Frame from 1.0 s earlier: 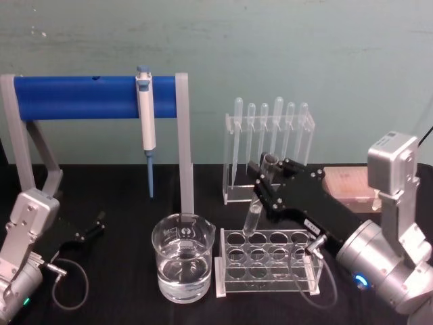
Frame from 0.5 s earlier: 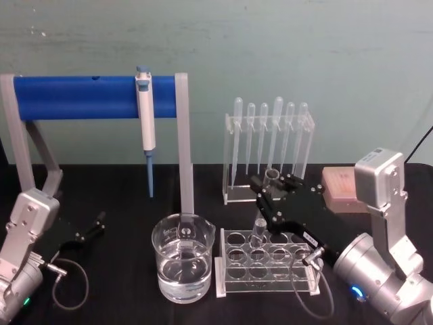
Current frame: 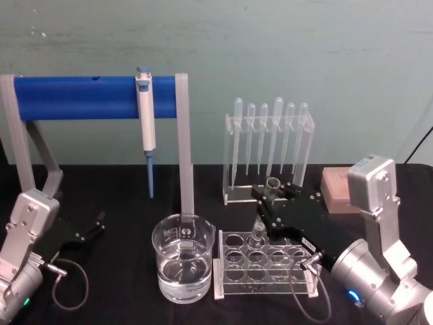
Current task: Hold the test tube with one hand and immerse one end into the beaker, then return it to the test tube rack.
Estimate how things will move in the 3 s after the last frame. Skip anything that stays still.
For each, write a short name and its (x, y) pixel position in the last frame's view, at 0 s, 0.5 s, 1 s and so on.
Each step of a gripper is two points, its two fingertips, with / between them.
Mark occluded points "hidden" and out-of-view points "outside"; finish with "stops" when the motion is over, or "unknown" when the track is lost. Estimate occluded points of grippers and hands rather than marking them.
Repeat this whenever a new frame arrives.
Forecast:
glass test tube: (263, 214) (262, 206) (260, 210) (257, 216) (257, 223) (257, 231) (258, 235)
robot's right gripper: (256, 190)/(265, 184) (256, 180)/(265, 174) (252, 183)/(261, 178) (246, 192)/(255, 187) (243, 188)/(266, 175) (310, 167)/(353, 153) (332, 199)/(374, 183)

